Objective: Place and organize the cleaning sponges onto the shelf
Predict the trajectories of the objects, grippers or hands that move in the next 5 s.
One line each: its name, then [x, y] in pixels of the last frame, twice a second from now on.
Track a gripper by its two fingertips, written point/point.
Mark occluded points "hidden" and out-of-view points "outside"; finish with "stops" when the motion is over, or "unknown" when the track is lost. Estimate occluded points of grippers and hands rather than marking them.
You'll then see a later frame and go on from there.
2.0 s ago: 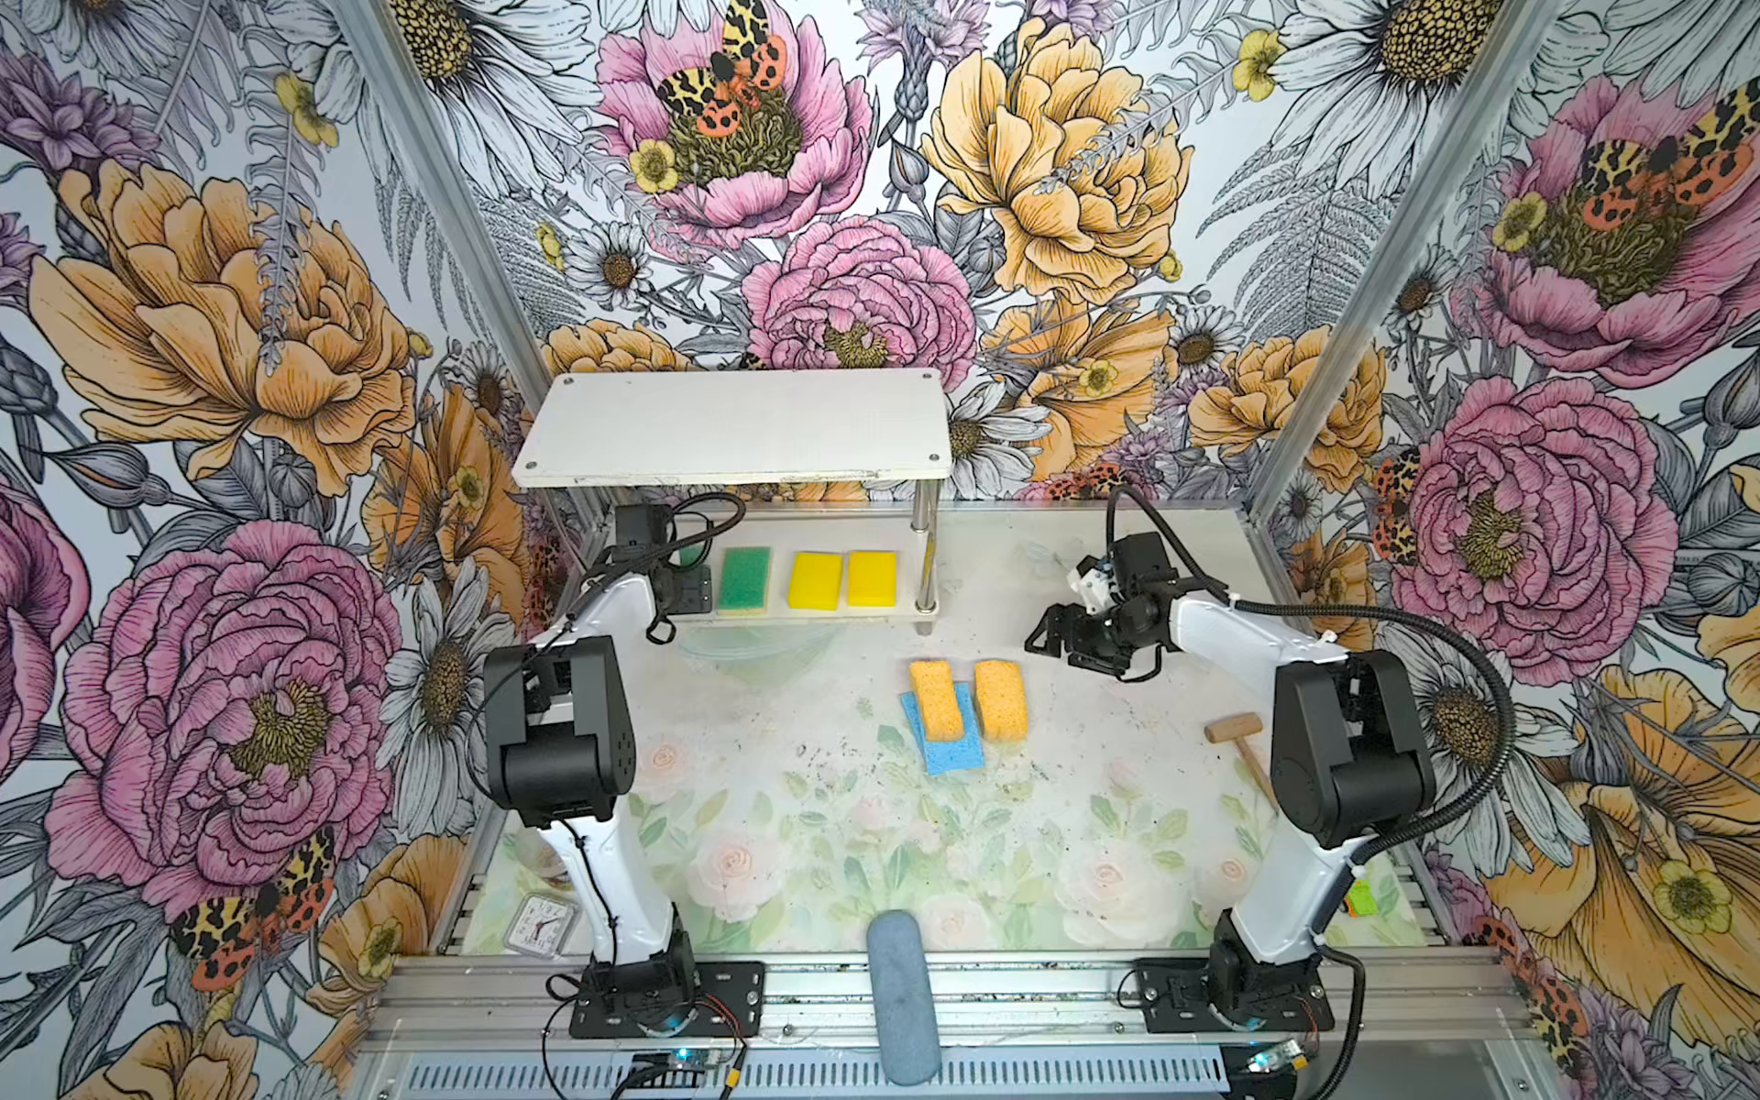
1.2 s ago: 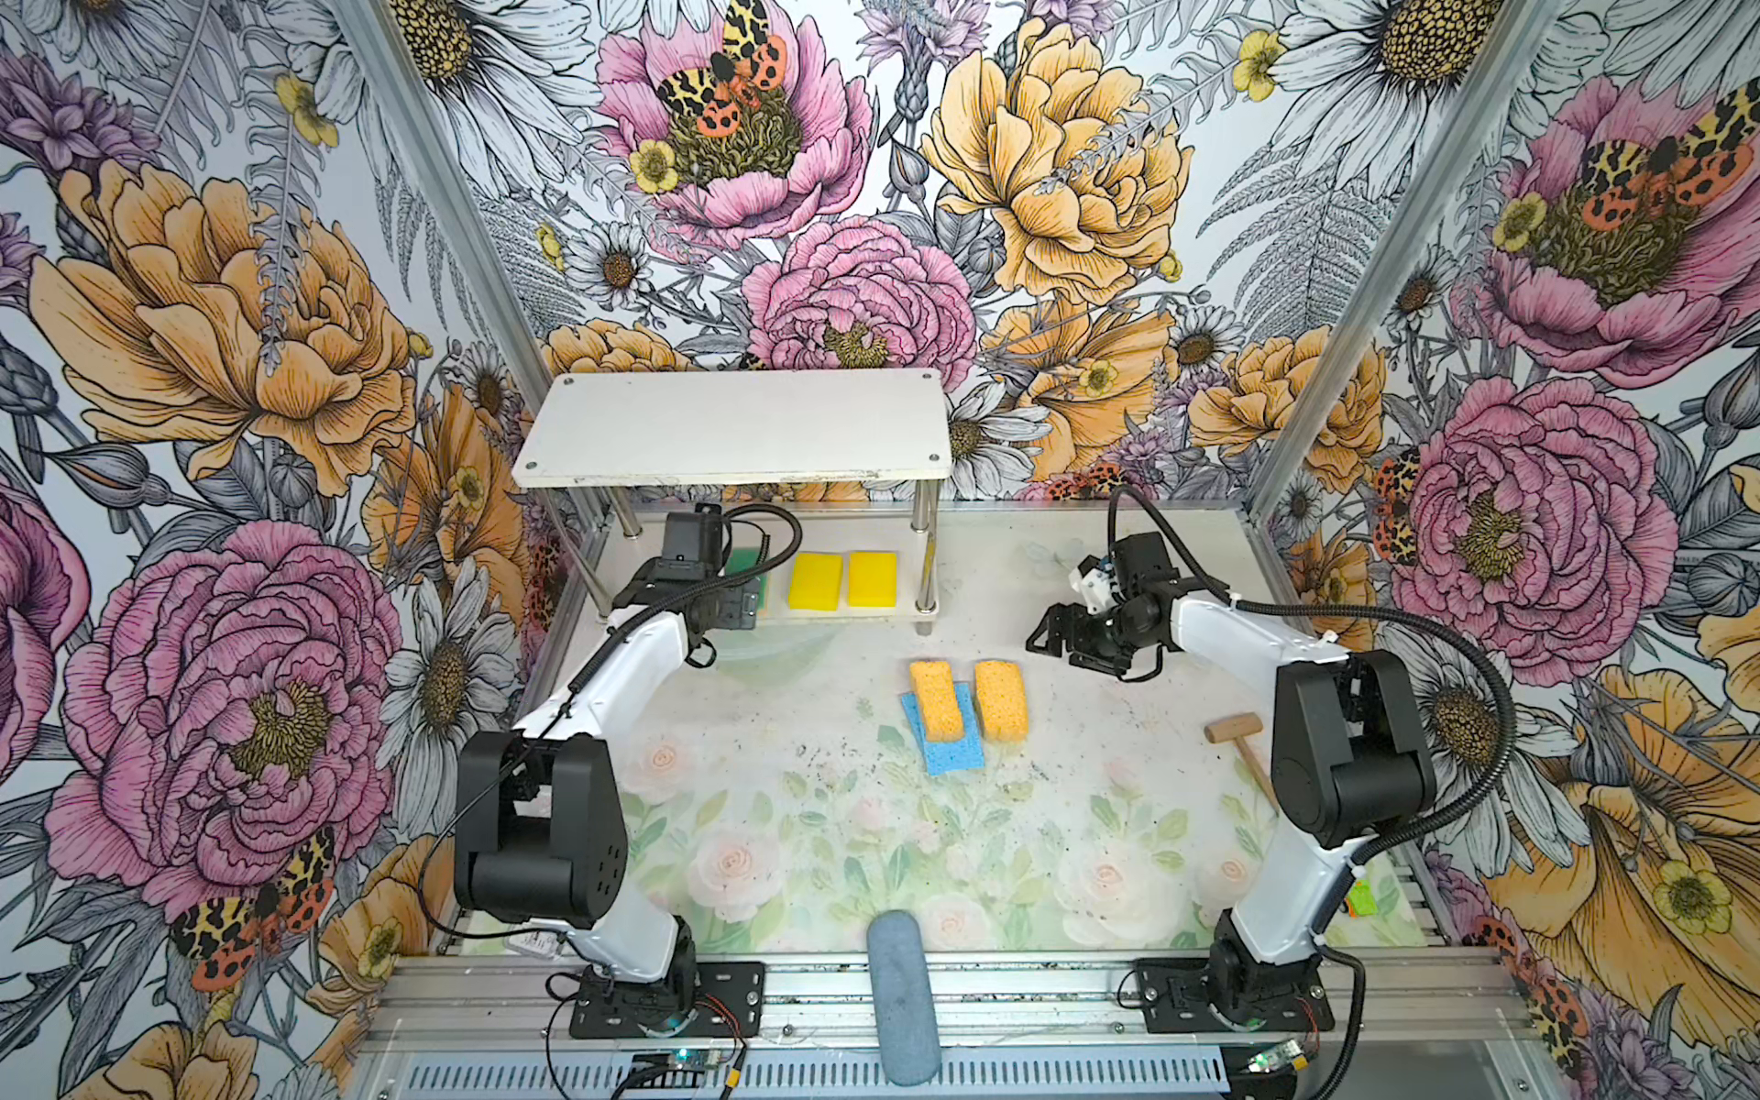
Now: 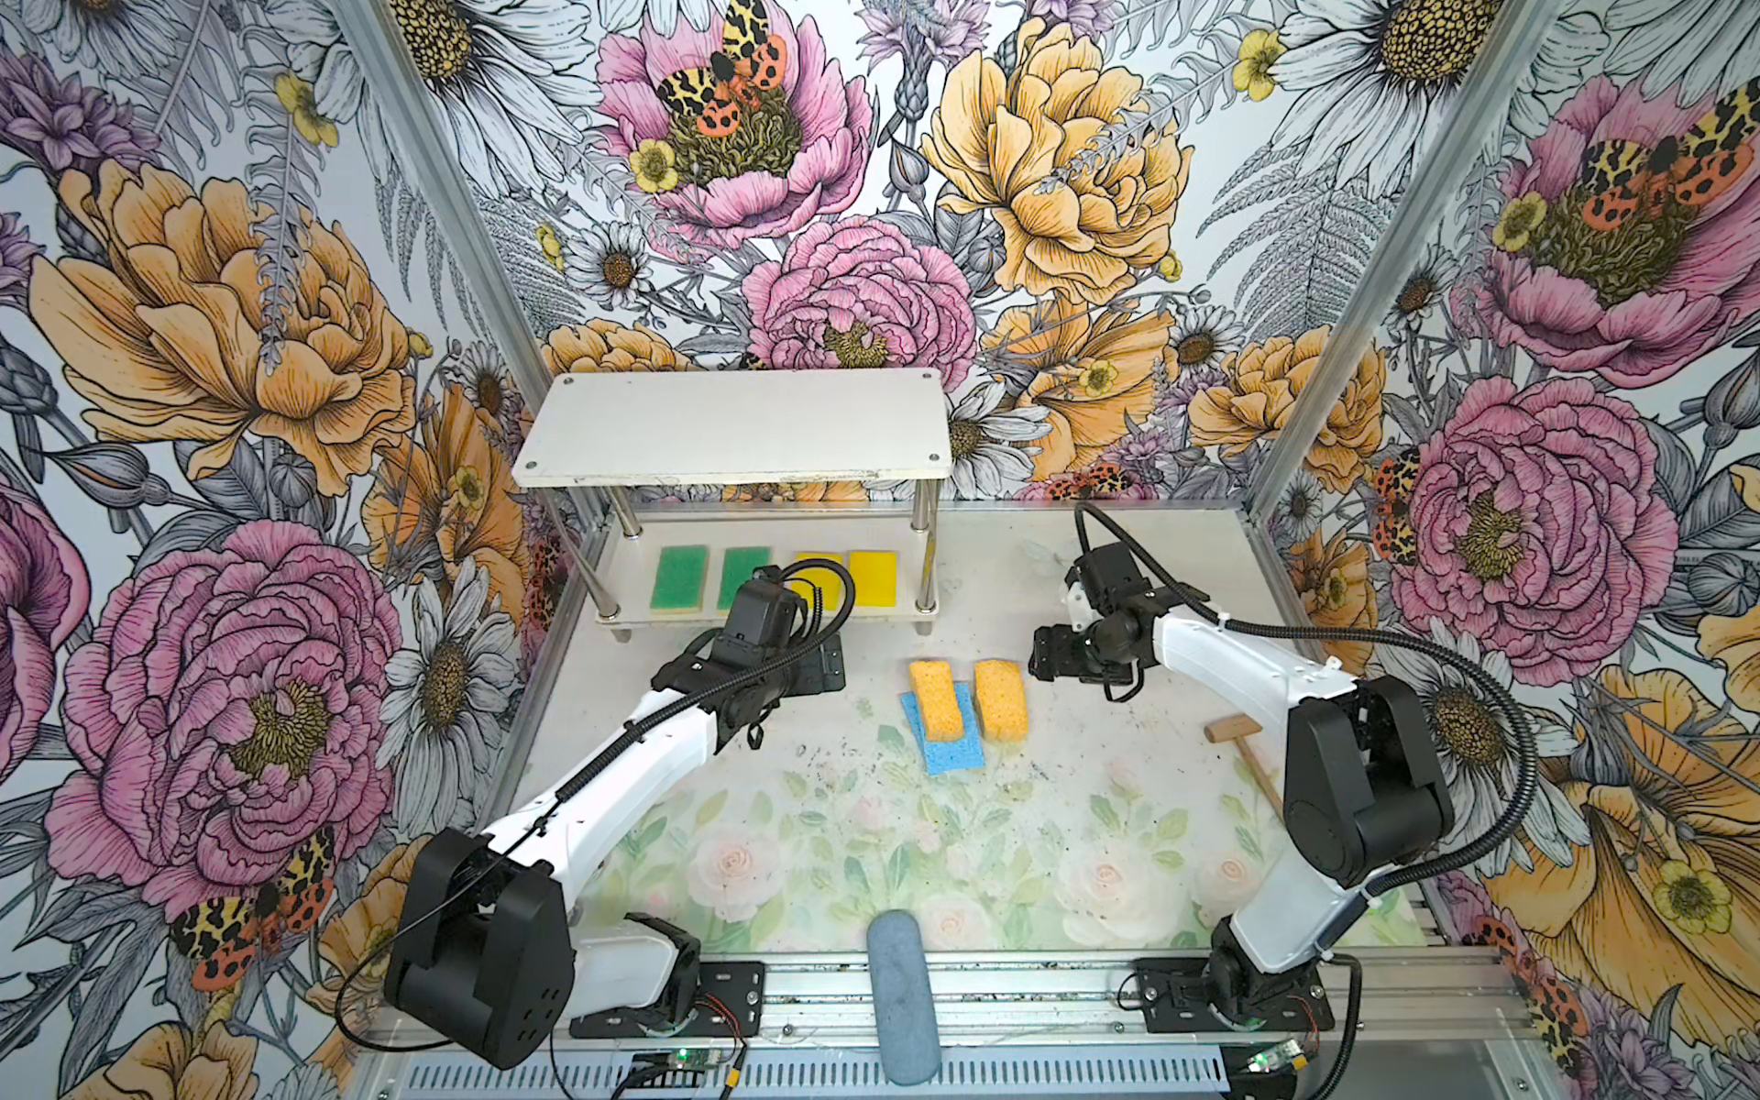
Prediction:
orange sponge: [935, 698] [929, 700] [918, 703] [877, 712] [877, 712] [873, 712] [872, 712] [871, 711] [870, 708] stops
orange sponge: [1001, 698] [991, 698] [975, 699] [935, 704] stops
blue sponge: [943, 729] [937, 729] [926, 730] [888, 740] [888, 740] [886, 740] [885, 740] [884, 738] [882, 736] stops
robot's left gripper: [770, 661]/[839, 654] [772, 665]/[840, 657] [774, 668]/[842, 659] [786, 685]/[852, 673] [790, 696]/[854, 679] [778, 690]/[841, 669] [772, 705]/[834, 683] stops
robot's right gripper: [1033, 668]/[1086, 672] [1038, 699]/[1092, 694] [1006, 710]/[1058, 699] [966, 717]/[1017, 702] [971, 730]/[1018, 707] [938, 790]/[972, 748] [918, 764]/[953, 721] [923, 781]/[954, 736] [913, 768]/[945, 725] [908, 761]/[940, 719] [902, 753]/[934, 711]

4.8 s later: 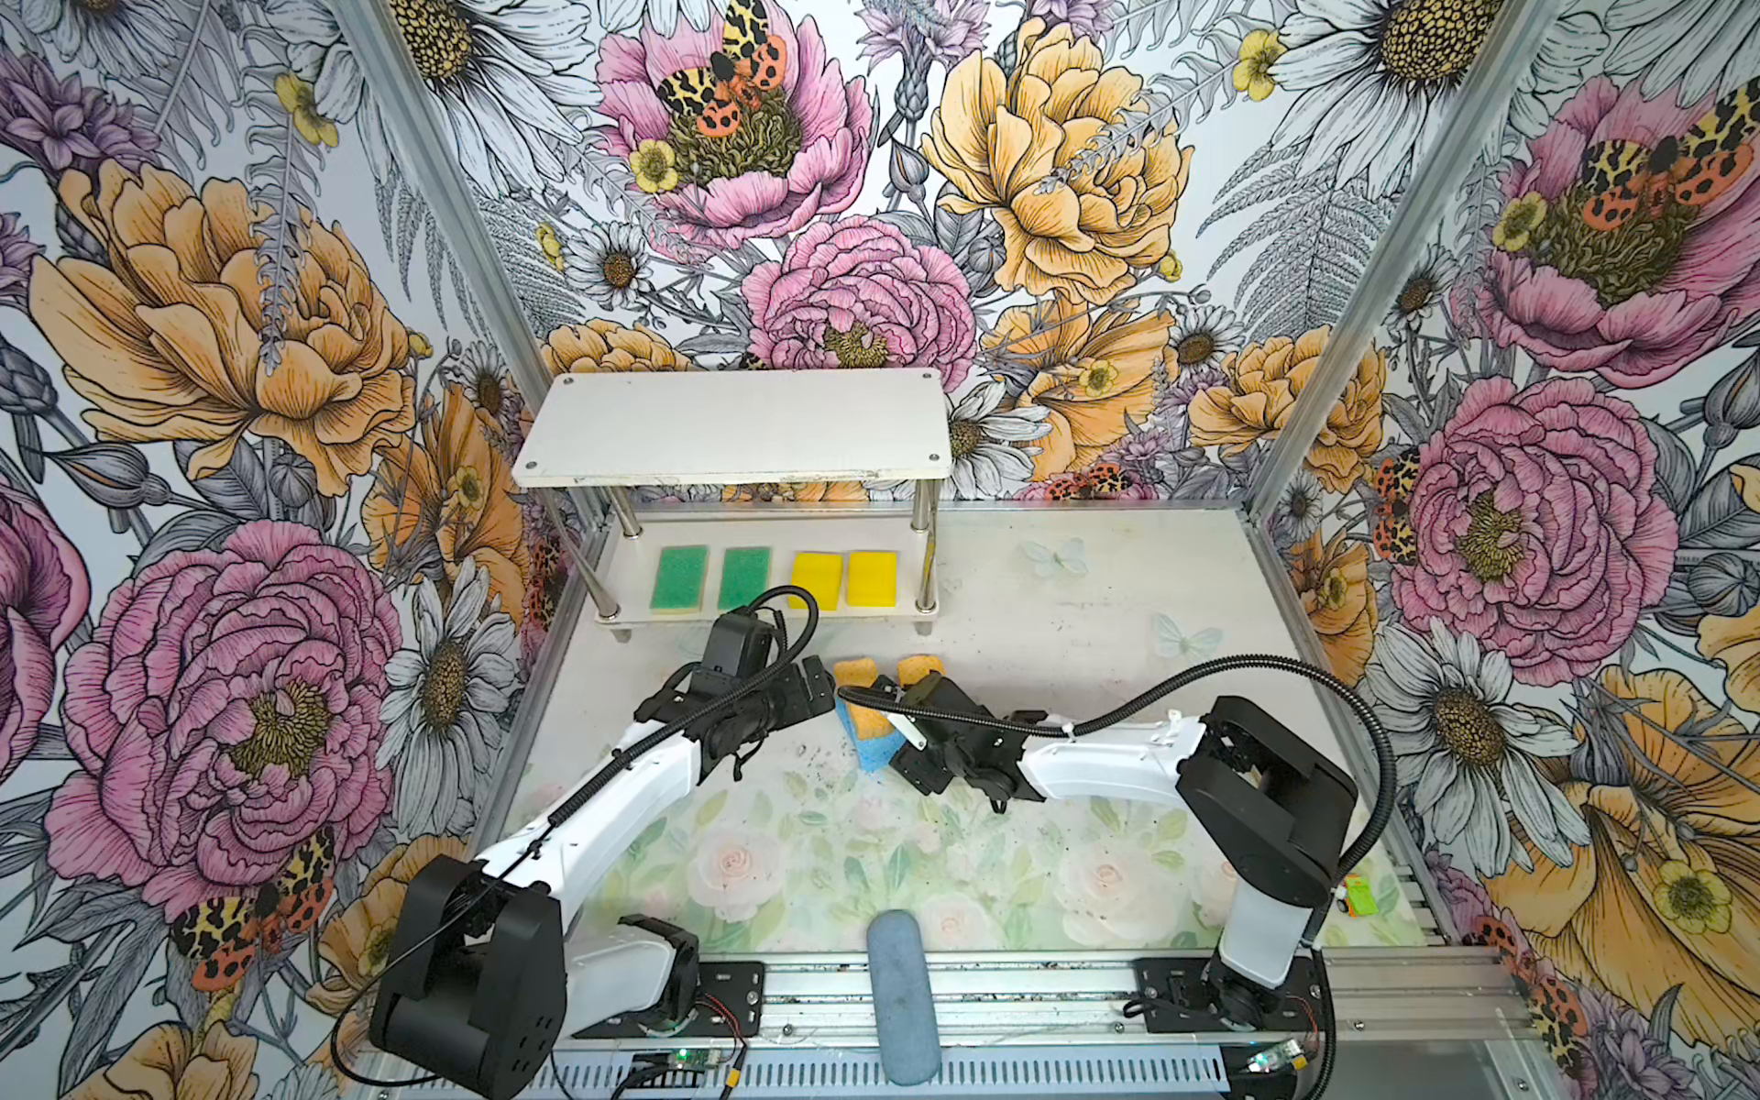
robot's left gripper: [770, 707]/[831, 683] [786, 721]/[845, 692] [828, 718]/[889, 689] [836, 730]/[897, 701] [844, 724]/[897, 702] [848, 724]/[891, 707] [851, 721]/[886, 708] [856, 715]/[885, 707] [863, 700]/[890, 694] [870, 661]/[900, 657] [863, 609]/[897, 606]
robot's right gripper: [902, 753]/[935, 712] [897, 748]/[929, 703] [937, 730]/[971, 688] [961, 718]/[996, 683] stops

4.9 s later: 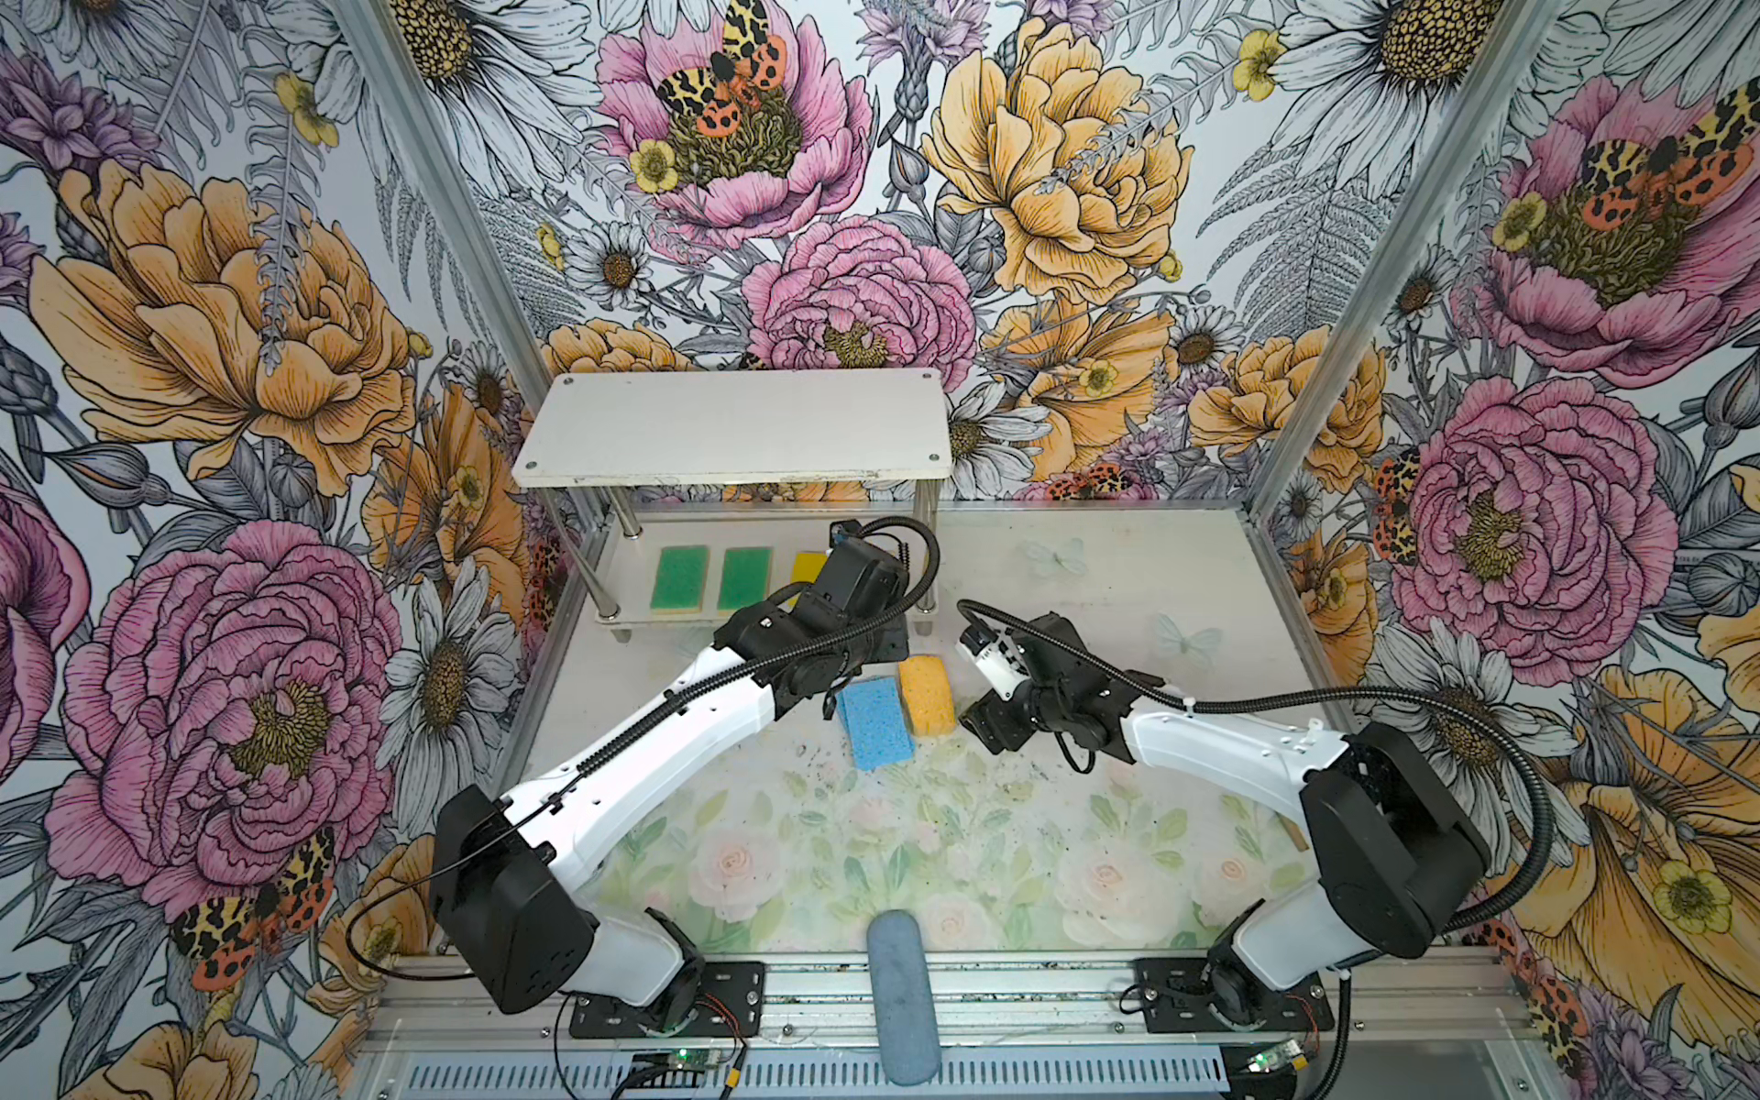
orange sponge: hidden [863, 498] [865, 438] [871, 379] [858, 362] [870, 383] [872, 385] hidden hidden hidden hidden
robot's left gripper: [866, 622]/[899, 619] [858, 555]/[895, 552] [844, 470]/[885, 469] [850, 411]/[895, 412] [831, 398]/[872, 397] [847, 422]/[886, 421] [854, 423]/[895, 422] stops

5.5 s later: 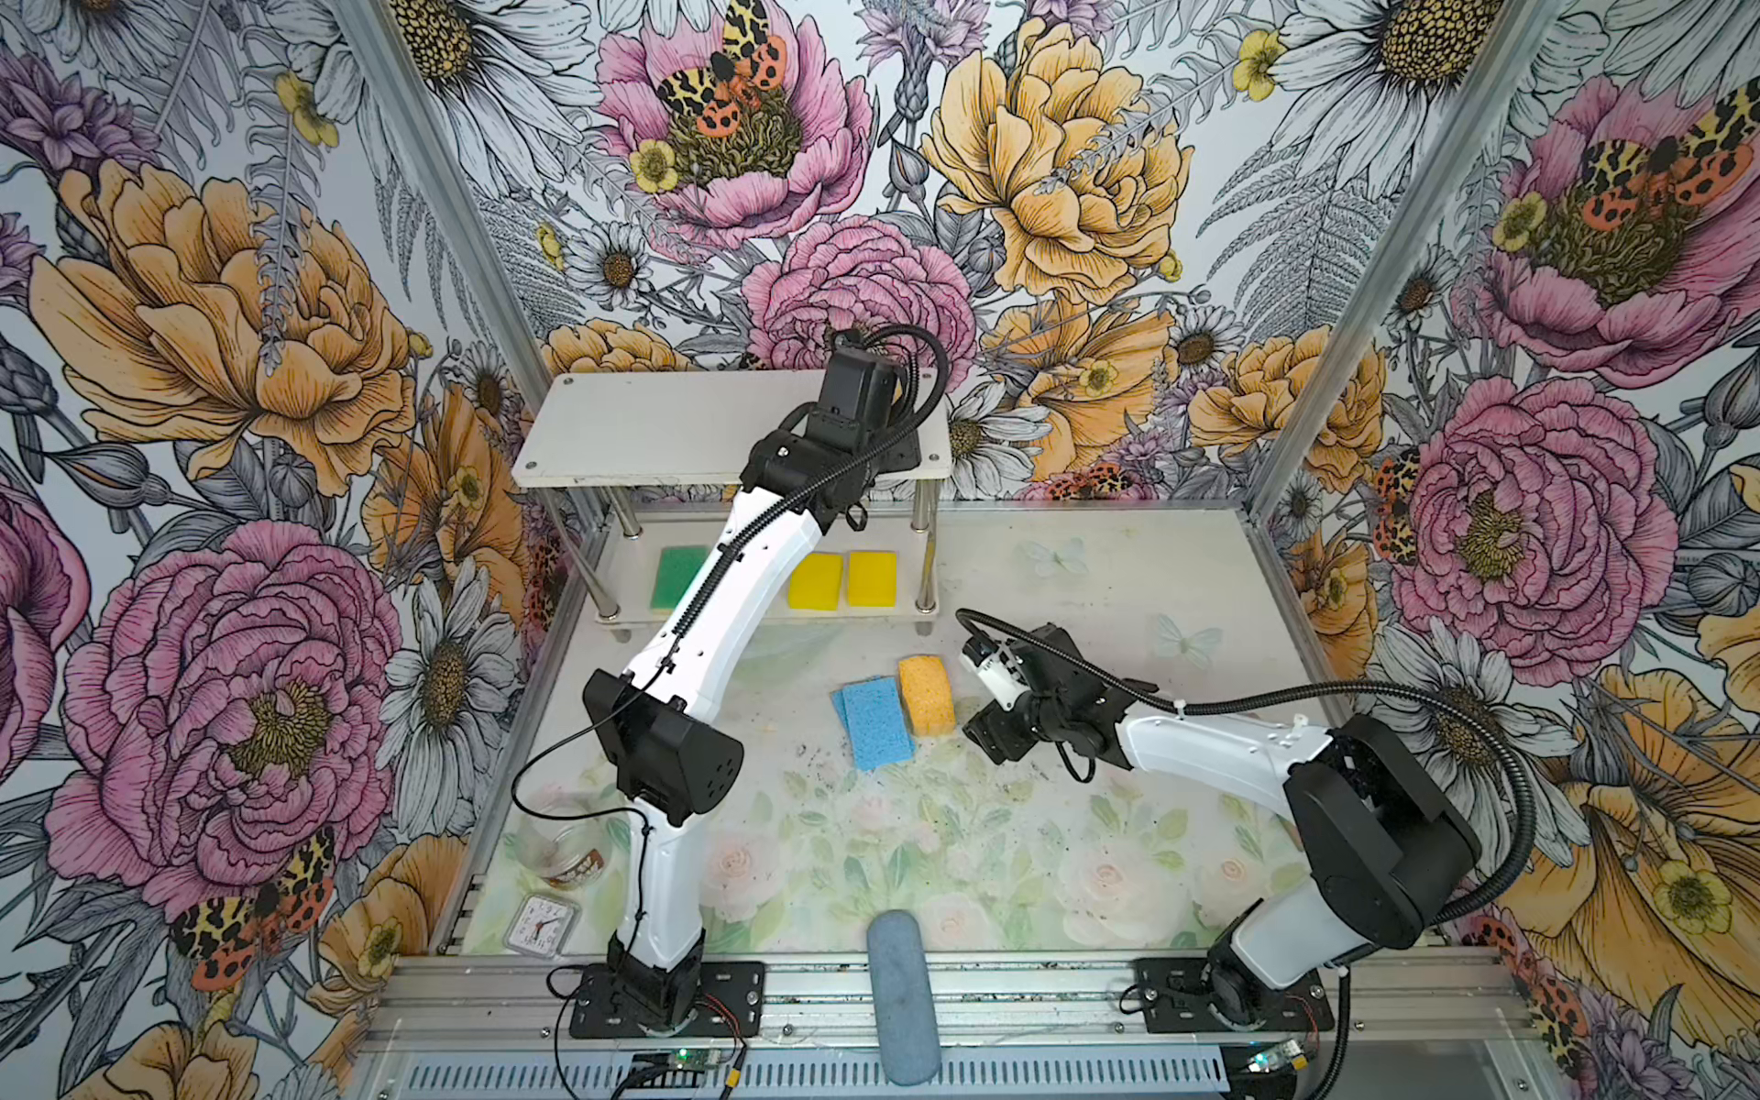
robot's left gripper: [856, 433]/[905, 426] [847, 430]/[910, 422] [803, 522]/[887, 517] [798, 656]/[870, 637] [835, 679]/[896, 651] [829, 685]/[880, 649] [785, 697]/[833, 656] [785, 697]/[833, 657] [785, 698]/[833, 657] [796, 706]/[846, 666] [830, 698]/[886, 664]
robot's right gripper: [967, 731]/[1003, 699] [965, 723]/[1001, 690] [946, 690]/[983, 660] [953, 677]/[993, 655] [959, 696]/[1001, 679] [926, 701]/[972, 677] [909, 714]/[962, 682] [909, 719]/[961, 687] [897, 732]/[948, 698] [877, 737]/[927, 700] [912, 731]/[963, 697]

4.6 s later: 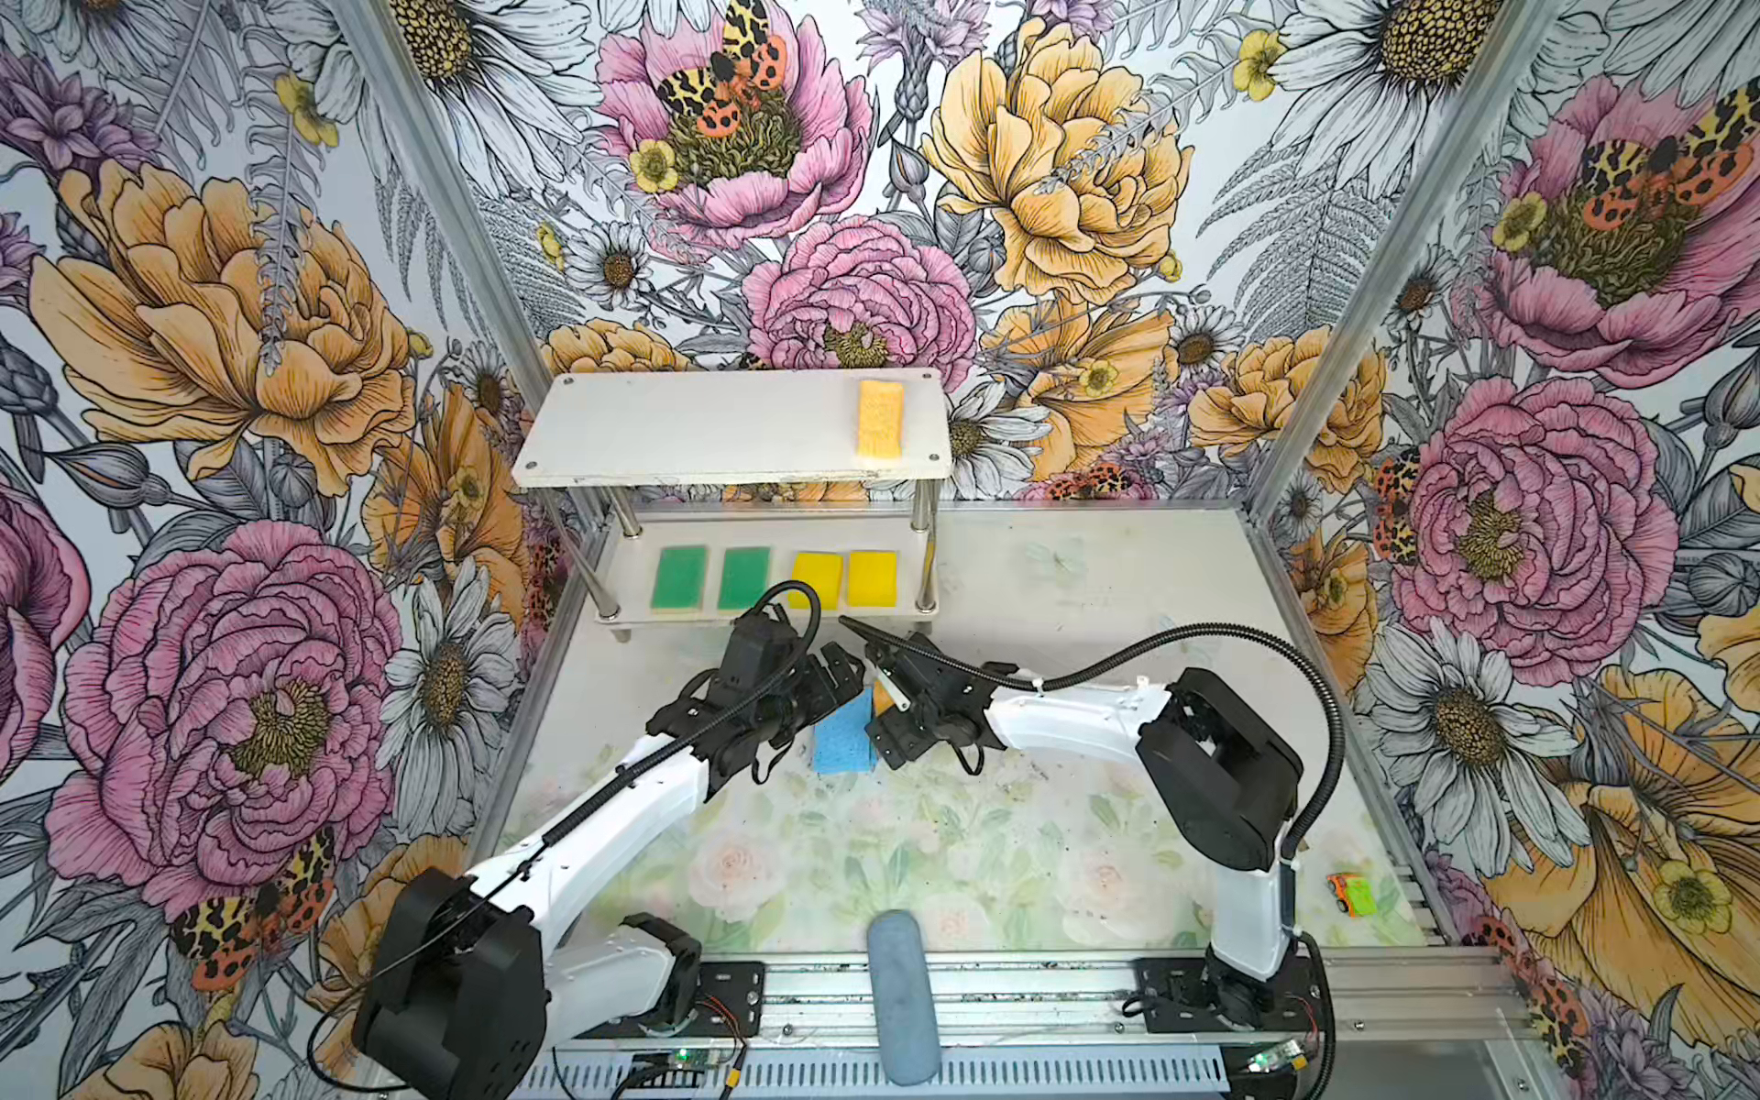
robot's left gripper: [810, 705]/[863, 668] [829, 697]/[885, 663] [869, 695]/[929, 663] [902, 700]/[966, 676] [891, 712]/[956, 693] [883, 718]/[946, 701] [883, 723]/[937, 709] [885, 720]/[929, 709] stops
robot's right gripper: [880, 736]/[930, 699] [916, 731]/[966, 696] [956, 706]/[1003, 674] [1001, 687]/[1046, 669] [997, 693]/[1041, 676] [997, 695]/[1041, 678] stops

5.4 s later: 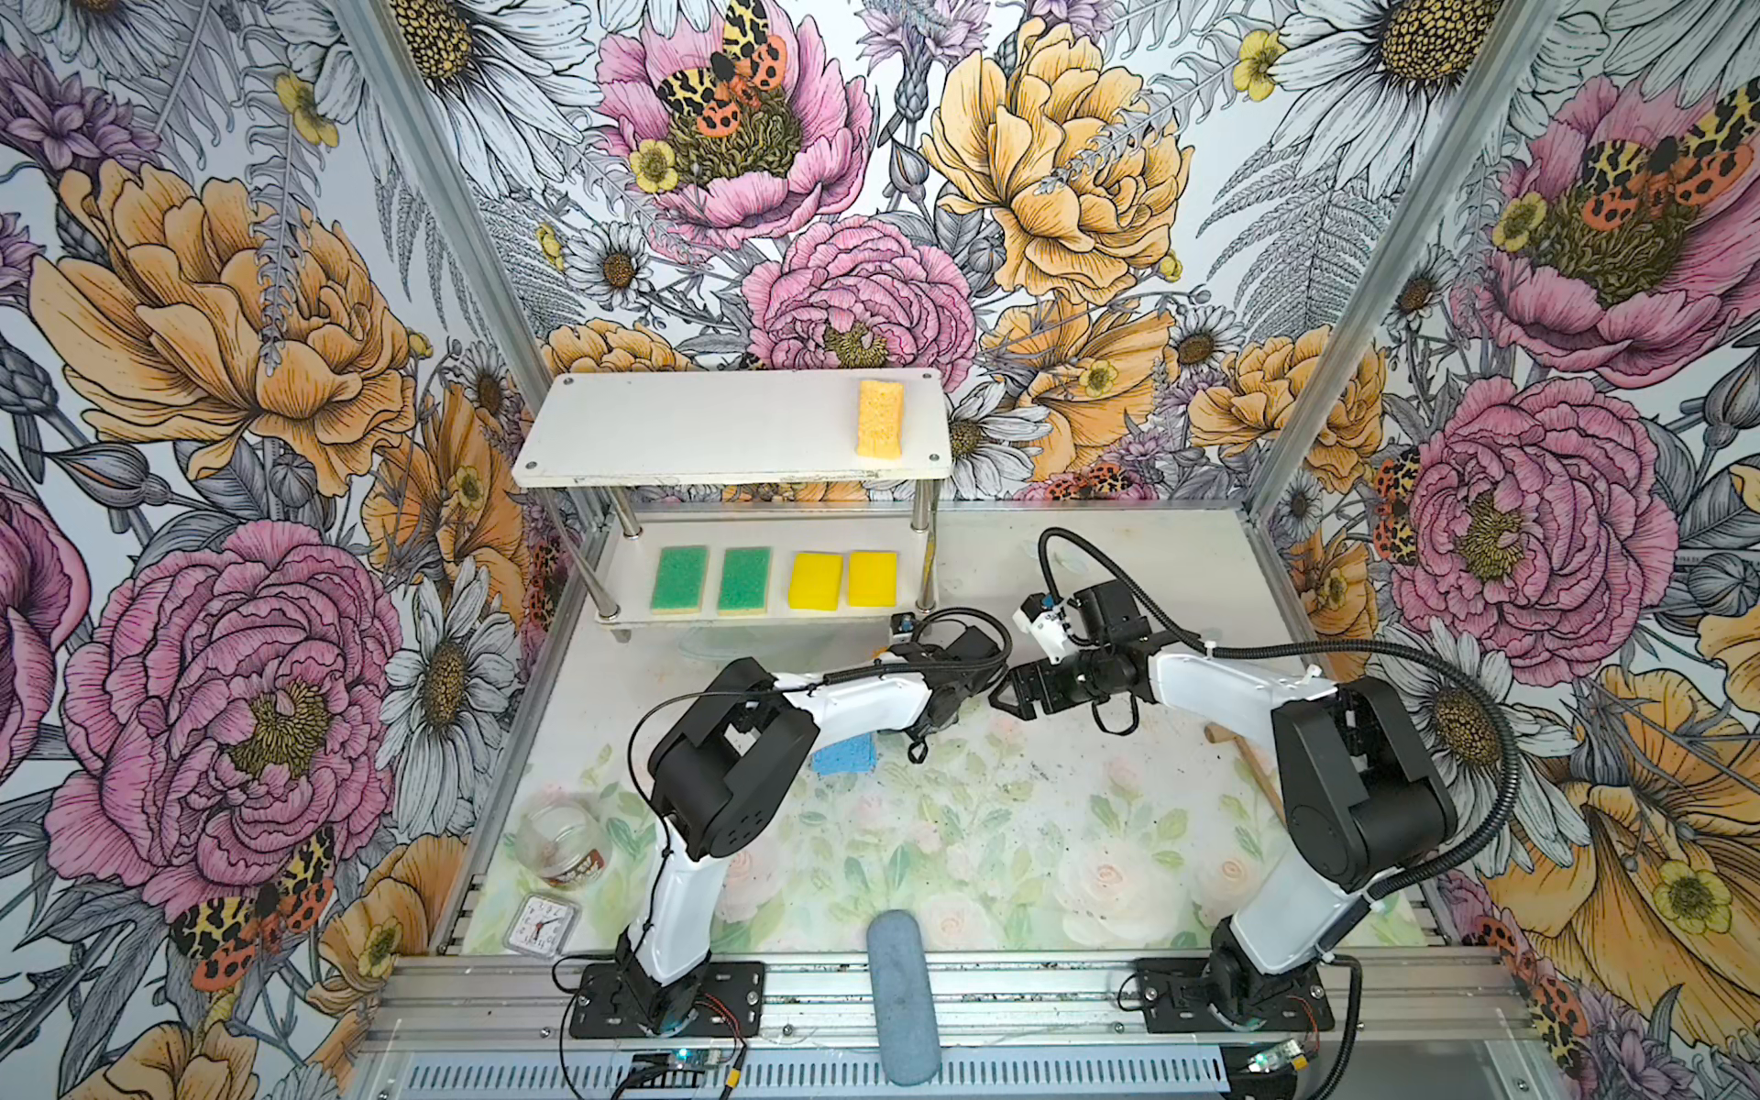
orange sponge: [913, 679] [931, 632] hidden [841, 451] [821, 424] [787, 379] hidden hidden hidden hidden hidden
robot's left gripper: [887, 705]/[923, 700] [904, 667]/[946, 662] [898, 605]/[944, 606] [856, 517]/[905, 518] [768, 448]/[820, 442] [765, 428]/[814, 420] [781, 419]/[828, 413] [805, 430]/[848, 426] stops

